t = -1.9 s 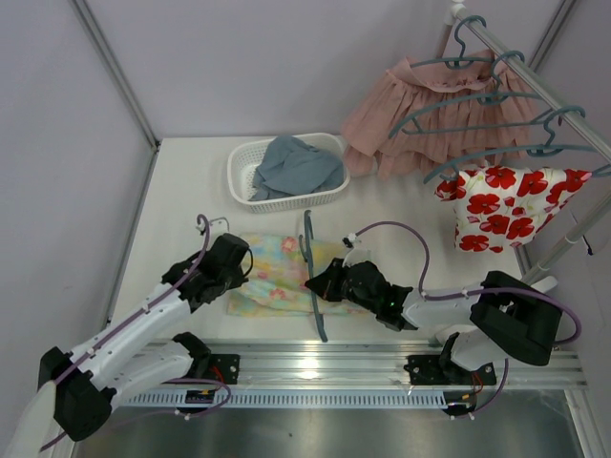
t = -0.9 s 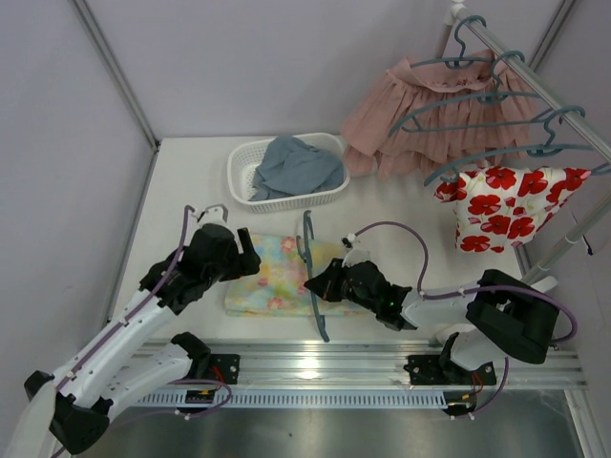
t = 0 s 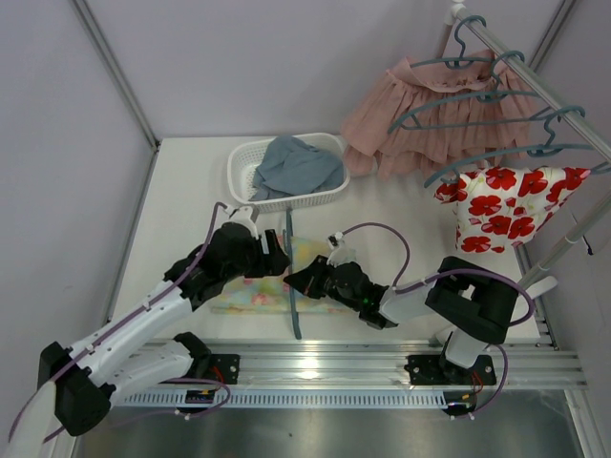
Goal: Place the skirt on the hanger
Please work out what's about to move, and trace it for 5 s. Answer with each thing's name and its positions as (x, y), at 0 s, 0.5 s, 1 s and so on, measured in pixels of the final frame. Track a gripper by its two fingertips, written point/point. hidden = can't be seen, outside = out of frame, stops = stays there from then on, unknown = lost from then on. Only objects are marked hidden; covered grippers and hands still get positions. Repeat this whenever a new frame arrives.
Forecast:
pastel floral skirt: (283, 274) (283, 274) (282, 273) (281, 273) (278, 273) (274, 275) (273, 276) (281, 253) (285, 239) (295, 225) (297, 237)
teal plastic hanger: (291, 272) (290, 272) (289, 272) (287, 272) (279, 273) (272, 273) (266, 272) (261, 243) (263, 229) (272, 211) (275, 215)
robot's left gripper: (264, 261)/(289, 260) (272, 268)/(292, 267) (286, 263)/(294, 262) (286, 263)/(289, 263) (278, 265)/(281, 265) (269, 261)/(272, 262) (268, 261)/(271, 262) (266, 228)/(269, 229) (266, 213)/(269, 214) (280, 198)/(284, 199) (283, 205)/(285, 206)
robot's right gripper: (287, 278)/(287, 278) (286, 279)/(286, 279) (285, 278)/(285, 278) (285, 285)/(290, 285) (312, 291)/(314, 291) (321, 301)/(322, 301) (312, 298)/(319, 297) (282, 278)/(297, 270) (261, 262)/(285, 251) (272, 253)/(296, 243) (325, 203)/(348, 195)

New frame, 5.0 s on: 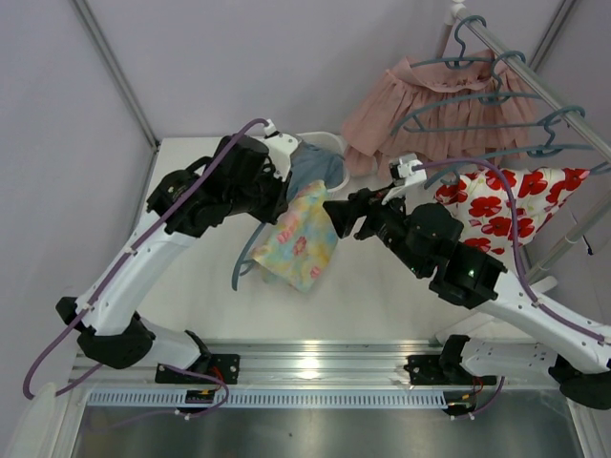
teal plastic hanger: (275, 215) (271, 218) (272, 218) (272, 218) (273, 218) (274, 217) (281, 211) (285, 208) (287, 205) (290, 203) (292, 201)
robot's left gripper: (283, 205)/(285, 206) (276, 209)/(279, 211) (278, 208)/(281, 210) (280, 209)/(282, 210) (282, 207)/(285, 209) (266, 198)/(289, 213) (244, 218)/(273, 236) (258, 211)/(277, 225) (271, 216)/(277, 222) (277, 213)/(279, 215) (278, 214)/(280, 215)
robot's right gripper: (325, 203)/(348, 195) (329, 182)/(348, 182) (323, 170)/(331, 182) (309, 172)/(314, 184) (294, 169)/(294, 171) (292, 170)/(292, 170) (304, 166)/(304, 167) (306, 165)/(306, 165) (309, 164)/(308, 164) (314, 159)/(313, 163) (318, 155)/(319, 177)

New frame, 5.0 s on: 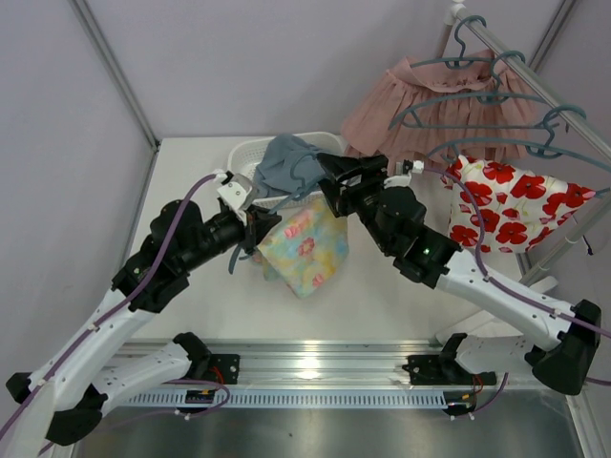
pastel floral skirt: (305, 247) (311, 241) (324, 239) (325, 234) (324, 228) (325, 220) (331, 213) (358, 203) (414, 184) (447, 181) (464, 174)
teal plastic hanger: (292, 201) (298, 197) (311, 191) (321, 186) (320, 180) (321, 173) (329, 164) (361, 147) (428, 119) (460, 114) (476, 108)
robot's left gripper: (278, 213)/(280, 215) (279, 206)/(281, 208) (294, 201)/(295, 203) (300, 197)/(302, 199) (295, 191)/(296, 193) (301, 183)/(302, 186) (304, 173)/(305, 176) (339, 161)/(340, 163) (399, 126)/(400, 128) (437, 130)/(438, 132) (449, 127)/(450, 129)
robot's right gripper: (319, 155)/(320, 178) (314, 171)/(330, 191) (365, 149)/(399, 154) (440, 105)/(485, 118) (447, 115)/(491, 123) (445, 122)/(487, 127) (440, 137)/(479, 139) (447, 135)/(488, 138) (464, 119)/(507, 114) (465, 116)/(507, 110) (454, 124)/(480, 136)

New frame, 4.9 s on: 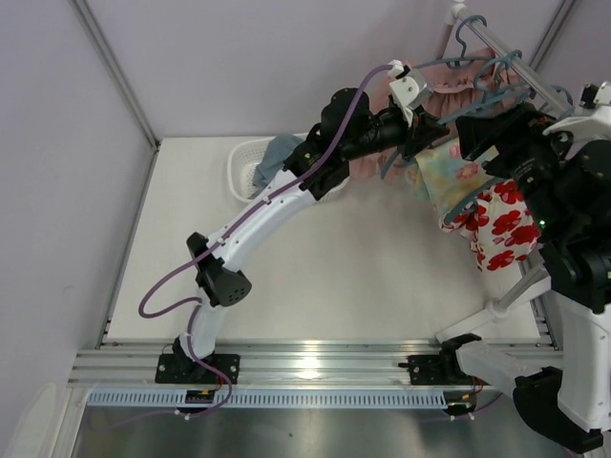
pastel floral skirt: (463, 175) (468, 174) (465, 179) (467, 179) (481, 174) (491, 172) (491, 173) (489, 174) (489, 175) (491, 171) (489, 167)
teal plastic hanger: (475, 108) (480, 111) (481, 113) (483, 114) (496, 116) (506, 118) (506, 119) (507, 120) (508, 119) (508, 114) (507, 108)
robot's left gripper: (448, 127)/(450, 129) (452, 130)/(453, 132) (454, 133)/(456, 135) (458, 136)/(459, 139) (456, 133)/(465, 147) (446, 133)/(456, 152) (449, 150)/(454, 160) (447, 153)/(449, 155) (451, 149)/(452, 152) (451, 144)/(453, 146) (449, 141)/(451, 143)
robot's right gripper: (460, 117)/(491, 127) (457, 112)/(474, 128) (461, 106)/(475, 123) (459, 115)/(460, 116) (470, 117)/(471, 120) (480, 116)/(482, 119) (481, 118)/(482, 120) (480, 117)/(482, 121) (476, 105)/(483, 119) (462, 109)/(470, 122) (445, 122)/(450, 127)

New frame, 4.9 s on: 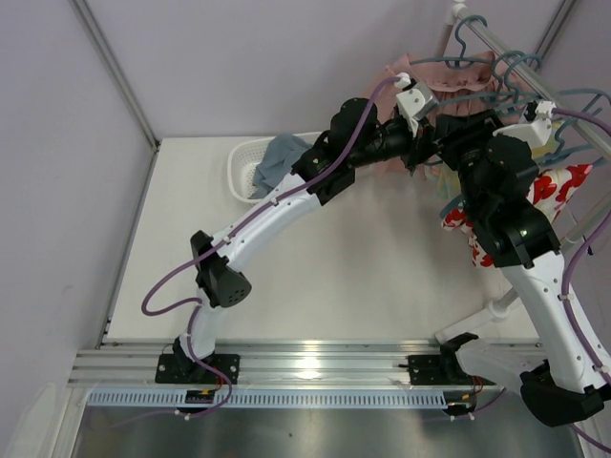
pastel floral skirt: (489, 167) (489, 167) (486, 172) (483, 177) (483, 181) (488, 181) (486, 183) (493, 182) stops
teal plastic hanger: (507, 109) (508, 107) (510, 117) (512, 128) (515, 136) stops
robot's left gripper: (449, 140)/(451, 143) (450, 140)/(451, 142) (445, 133)/(458, 154) (431, 134)/(446, 159) (422, 129)/(438, 156) (408, 131)/(428, 162) (322, 166)/(355, 190) (209, 239)/(242, 242) (205, 268)/(236, 269) (222, 243)/(256, 241) (209, 243)/(241, 238)
robot's right gripper: (441, 116)/(451, 126) (452, 124)/(452, 124) (472, 122)/(472, 122) (470, 123)/(470, 124) (470, 123)/(476, 135) (455, 128)/(471, 153) (444, 147)/(468, 165) (399, 211)/(423, 201) (394, 267)/(414, 248) (359, 269)/(378, 248) (364, 263)/(386, 254)

